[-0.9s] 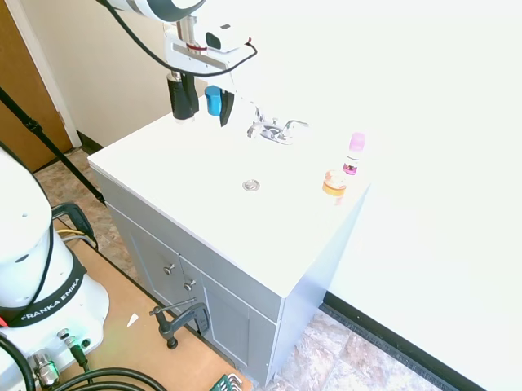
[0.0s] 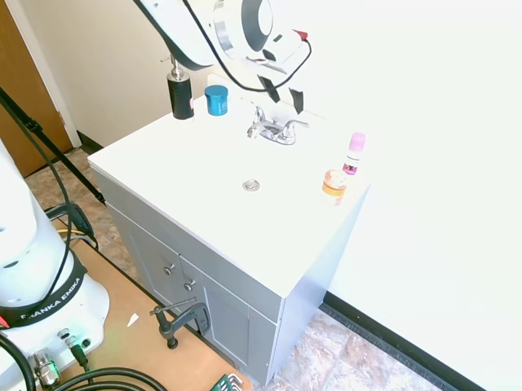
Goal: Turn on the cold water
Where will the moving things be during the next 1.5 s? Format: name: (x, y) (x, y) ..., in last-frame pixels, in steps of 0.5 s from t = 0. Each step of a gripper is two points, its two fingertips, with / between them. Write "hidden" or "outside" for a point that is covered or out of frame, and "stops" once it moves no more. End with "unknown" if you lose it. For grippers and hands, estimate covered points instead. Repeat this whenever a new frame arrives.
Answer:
gripper: (297, 102)/(277, 92) (320, 112)/(300, 103) (324, 127)/(306, 118) (312, 132)/(293, 121)

